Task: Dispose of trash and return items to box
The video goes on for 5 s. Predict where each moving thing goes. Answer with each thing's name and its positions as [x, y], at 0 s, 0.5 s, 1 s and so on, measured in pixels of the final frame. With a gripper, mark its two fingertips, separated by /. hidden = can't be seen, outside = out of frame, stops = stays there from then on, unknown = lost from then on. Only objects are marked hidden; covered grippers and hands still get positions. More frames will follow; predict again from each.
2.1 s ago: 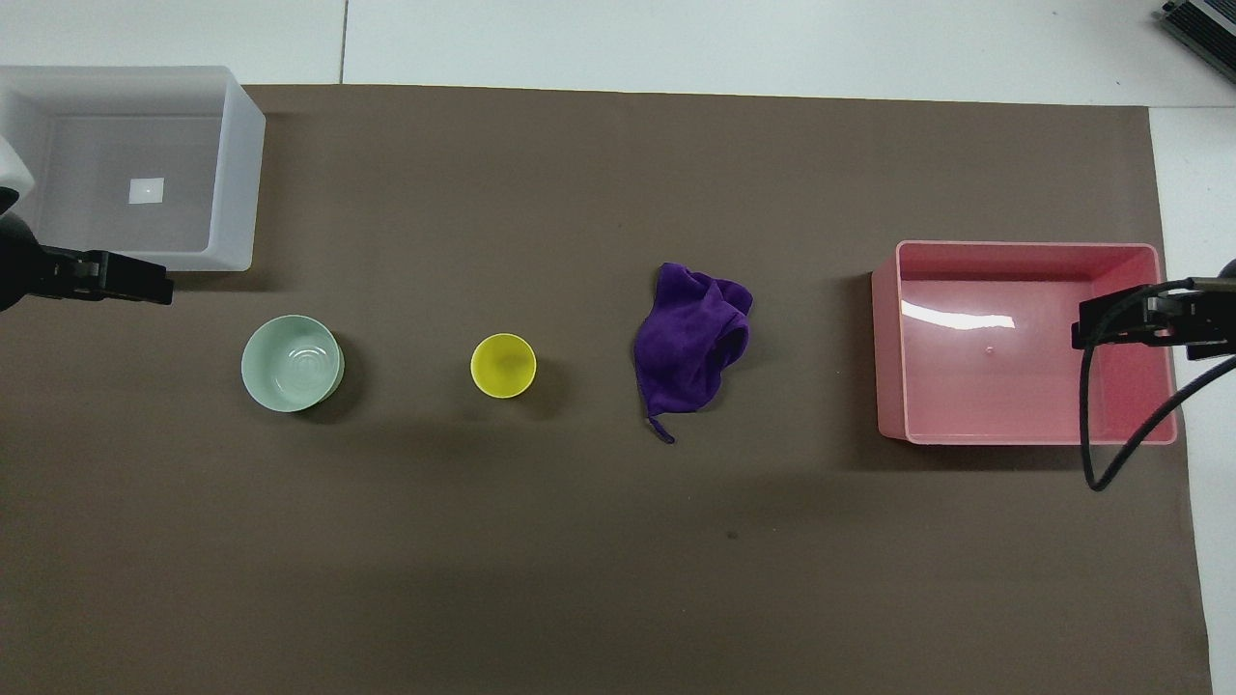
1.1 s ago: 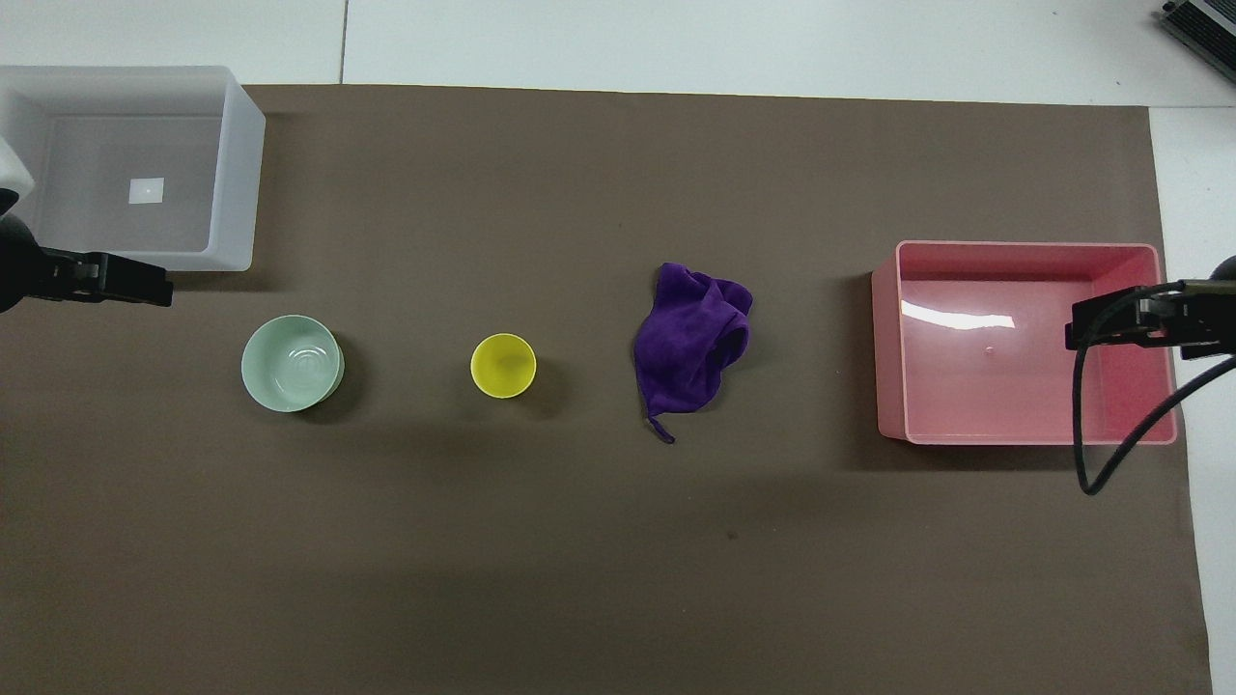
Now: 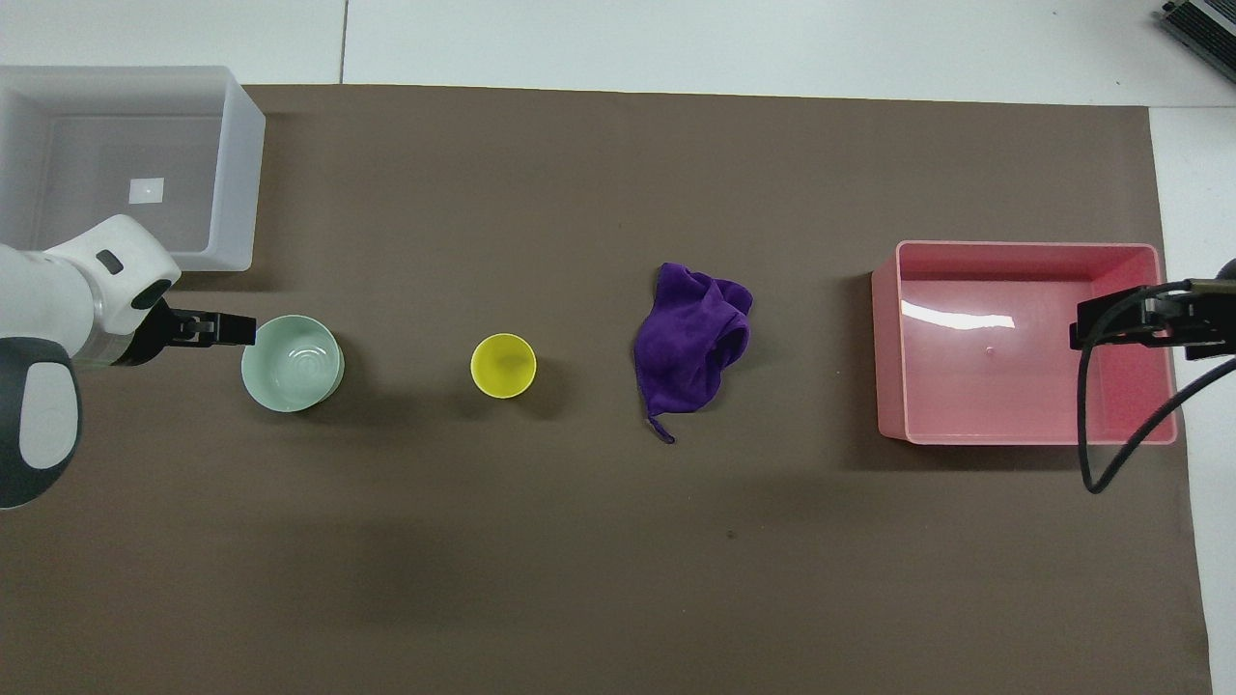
pale green bowl: [292, 363] [292, 363] [292, 363] [297, 359] [203, 279] [125, 180] [132, 157] [139, 165] [145, 173] stops
purple cloth: [689, 344] [689, 344] [689, 344] [689, 344] [689, 344] [689, 344] [690, 344] [699, 350] [762, 341] [909, 302] [1058, 313]
robot's left gripper: [248, 326]/[169, 324] [280, 350]/[210, 349] [286, 359]/[247, 359] [244, 338]/[241, 338] [143, 252]/[141, 252] [82, 172]/[79, 172] [101, 160]/[99, 160] [115, 176]/[110, 177] [110, 135]/[46, 142] [206, 173]/[126, 174] [384, 267]/[309, 261]
robot's right gripper: [1188, 347]/[1078, 337] [1179, 348]/[1071, 339] [1070, 312]/[972, 311] [905, 296]/[822, 293] [797, 291]/[726, 284] [754, 310]/[686, 307] [732, 332]/[691, 331] [737, 342]/[733, 342] [809, 319]/[804, 318] [958, 287]/[952, 286] [1110, 302]/[1105, 301]

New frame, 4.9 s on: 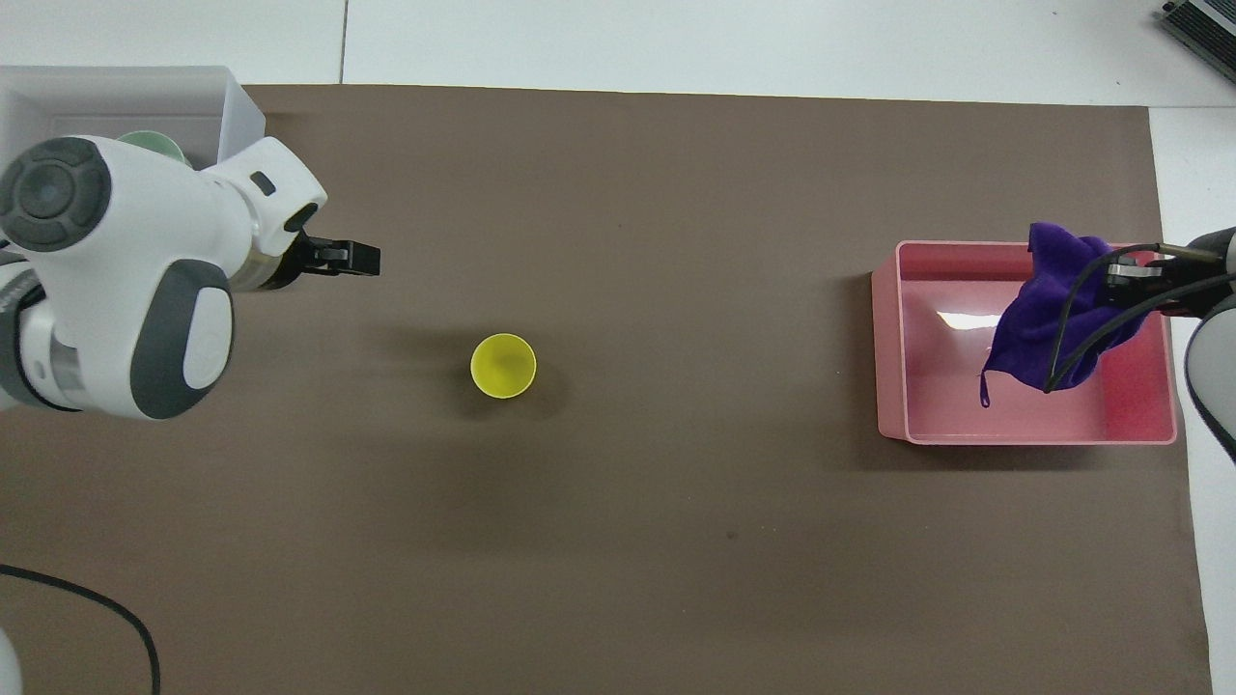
yellow cup: [504, 365] [504, 365] [504, 365] [502, 361] [345, 266] [165, 206] [104, 179] [125, 181] stops
purple cloth: [1060, 311] [1036, 328] [988, 341] [980, 345] stops
robot's left gripper: [366, 259]/[291, 255] [486, 332]/[415, 323] [502, 361]/[457, 354] [472, 342]/[470, 342] [323, 255]/[321, 255] [109, 198]/[106, 199] [68, 167]/[66, 167] [99, 176]/[97, 177] [117, 174]/[89, 177] [133, 161]/[56, 162] [215, 224]/[129, 216]
robot's right gripper: [1105, 300]/[1099, 298] [1080, 322]/[1075, 320] [1016, 335]/[1009, 333] [1047, 327]/[983, 312] [1084, 309]/[1002, 295] [1144, 316]/[1045, 305] [1203, 329]/[1093, 316] [1202, 333]/[1093, 324] [1190, 347]/[1083, 338] stops

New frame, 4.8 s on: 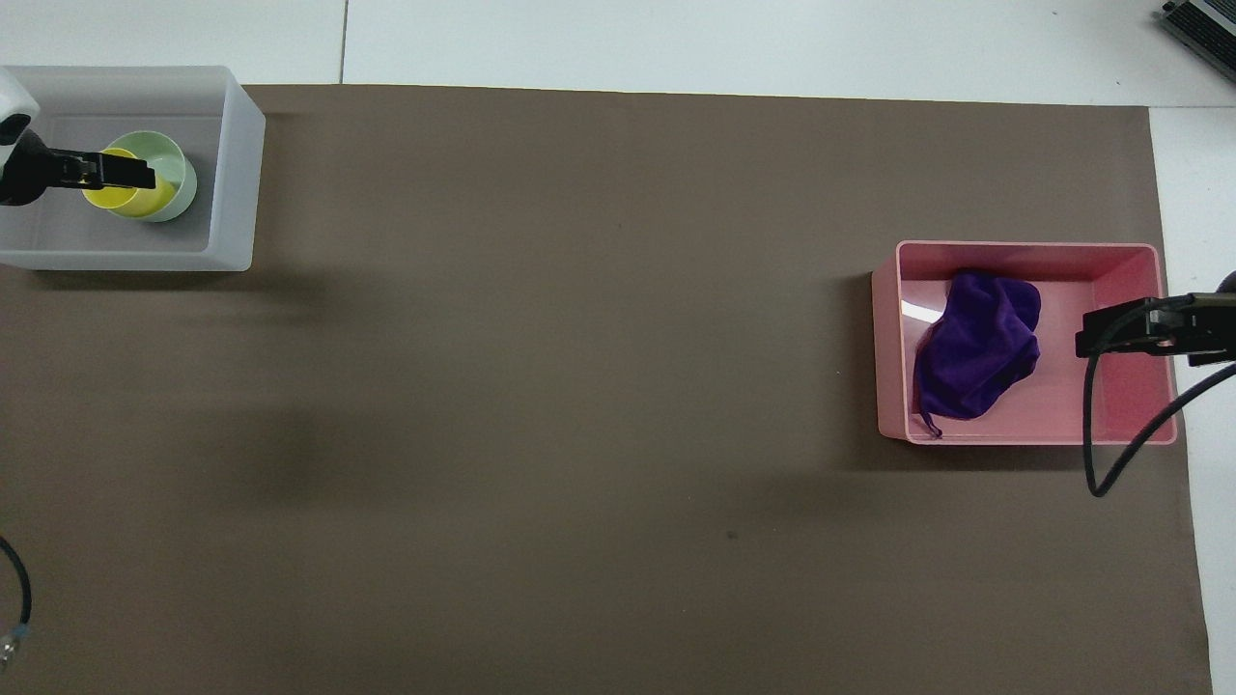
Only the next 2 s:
robot's left gripper: [186, 199]/[104, 193] [239, 264]/[147, 253] [189, 264]/[86, 252] [167, 261]/[61, 249] [163, 275]/[57, 263]

